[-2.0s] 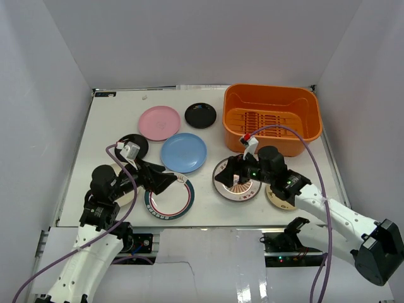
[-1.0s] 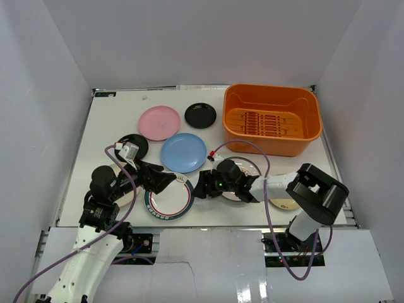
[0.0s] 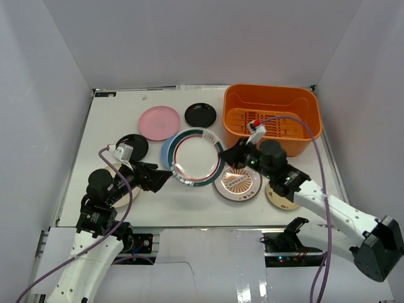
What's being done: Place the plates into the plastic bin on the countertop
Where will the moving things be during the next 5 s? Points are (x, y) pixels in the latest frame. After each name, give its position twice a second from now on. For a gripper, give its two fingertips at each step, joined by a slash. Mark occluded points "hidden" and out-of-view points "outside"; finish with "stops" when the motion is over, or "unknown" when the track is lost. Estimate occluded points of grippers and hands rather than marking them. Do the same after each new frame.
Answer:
white plate with green and red rim: (196, 157) (262, 97) (260, 117) (259, 127) stops
white plate with orange sunburst: (237, 179) (237, 179) (237, 179) (237, 179) (237, 179) (237, 179) (226, 181) (226, 173) (249, 115) (266, 116) (265, 125)
robot's right gripper: (219, 153)/(219, 153) (281, 102)/(281, 102) (277, 121)/(281, 122) (271, 113)/(289, 119) (251, 173)/(256, 173) (254, 168)/(263, 169) (244, 180)/(249, 181) (242, 178)/(242, 178) (267, 102)/(267, 102) (283, 121)/(283, 121) (278, 114)/(293, 121)

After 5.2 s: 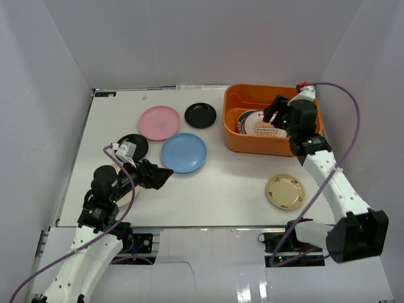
blue plate: (184, 153) (184, 153) (185, 156) (200, 156) (242, 113) (261, 125) (266, 125) stops
pink plate: (159, 123) (159, 123) (159, 123) (159, 123) (159, 123) (159, 123) (159, 123) (159, 123) (159, 123) (159, 127) (203, 86)
large cream plate: (117, 186) (117, 186) (117, 186) (117, 186) (117, 186) (117, 187) (115, 192) (114, 197) (118, 198) (120, 197) (124, 191)
robot's left gripper: (158, 165)/(172, 169) (148, 165)/(164, 165) (146, 165)/(163, 164) (145, 165)/(162, 163) (129, 174)/(147, 164) (128, 184)/(142, 176) (135, 180)/(135, 180) (136, 184)/(136, 184) (141, 185)/(141, 185) (143, 182)/(143, 182) (148, 175)/(148, 175)
robot's right gripper: (264, 111)/(279, 115) (205, 169)/(220, 168) (202, 161)/(206, 162) (218, 160)/(218, 160) (286, 109)/(286, 109) (275, 117)/(288, 121) (209, 123)/(223, 118) (179, 130)/(194, 128) (174, 130)/(183, 133) (179, 132)/(179, 132) (232, 92)/(232, 92)

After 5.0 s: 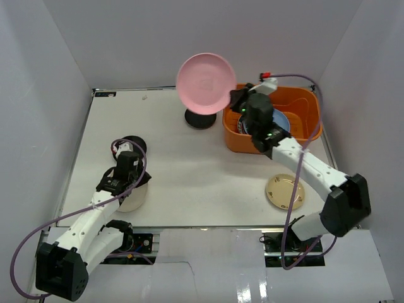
pink plate: (206, 83) (264, 118) (266, 124) (266, 124) (266, 124) (266, 124) (266, 124) (266, 124) hidden hidden hidden
large cream plate: (124, 191) (149, 182) (168, 183) (170, 184) (170, 184) (187, 146) (226, 117) (266, 117) (266, 123) stops
robot's left gripper: (148, 175)/(148, 175) (177, 172)/(177, 172) (190, 185)/(194, 185) (183, 173)/(201, 174) (147, 164)/(168, 162) (138, 163)/(159, 161) (139, 164)/(159, 161) (142, 163)/(162, 162) (163, 163)/(183, 162) (170, 150)/(184, 142) (183, 128)/(191, 122)
robot's right gripper: (233, 92)/(233, 92) (289, 125)/(293, 127) (243, 129)/(256, 129) (221, 173)/(235, 170) (194, 182)/(204, 181) (193, 174)/(193, 174) (279, 101)/(279, 101) (288, 122)/(291, 124) (267, 113)/(279, 116) (249, 180)/(253, 180) (249, 181)/(253, 181)

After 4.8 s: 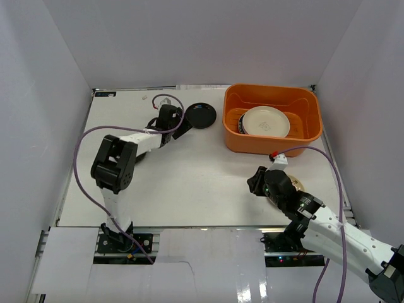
small black plate: (201, 116) (201, 116) (203, 115) (196, 113) (197, 94) (227, 97) (245, 90) (265, 109) (265, 123) (263, 125) hidden
small tan floral plate: (285, 192) (285, 192) (285, 192) (278, 190) (257, 185) (254, 180) (289, 136) (289, 111) (286, 114) (274, 120) (266, 123)
robot's left gripper: (183, 130)/(193, 124) (187, 121)/(192, 116) (189, 120)/(189, 120) (182, 127)/(182, 127) (172, 100)/(172, 100) (208, 102)/(208, 102) (227, 91)/(227, 91) (250, 105)/(250, 105) (246, 120)/(252, 120) (234, 100)/(252, 99) (133, 133)/(147, 120)
robot's right gripper: (248, 180)/(252, 181) (256, 180)/(260, 181) (288, 175)/(302, 188) (291, 181)/(304, 195) (263, 183)/(271, 189) (266, 188)/(266, 188) (306, 145)/(306, 145) (307, 118)/(307, 118) (302, 121)/(302, 121) (290, 126)/(290, 126) (274, 120)/(286, 128)

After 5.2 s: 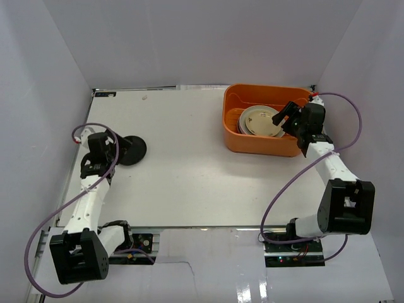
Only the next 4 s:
small black plate: (129, 150) (129, 150) (132, 147) (152, 145) (170, 147) (218, 120) (260, 105) (266, 123) (264, 123)
robot's left gripper: (116, 157)/(128, 141) (114, 166)/(119, 153) (122, 158)/(122, 158) (137, 148)/(137, 148) (156, 155)/(156, 155) (153, 161)/(164, 157) (155, 164)/(167, 164) (163, 169)/(175, 170) (166, 144)/(182, 150)
robot's right gripper: (274, 117)/(288, 125) (251, 128)/(262, 129) (220, 157)/(229, 154) (187, 157)/(204, 151) (187, 151)/(196, 149) (216, 126)/(216, 126) (286, 113)/(286, 113) (279, 122)/(288, 128) (281, 106)/(298, 113)

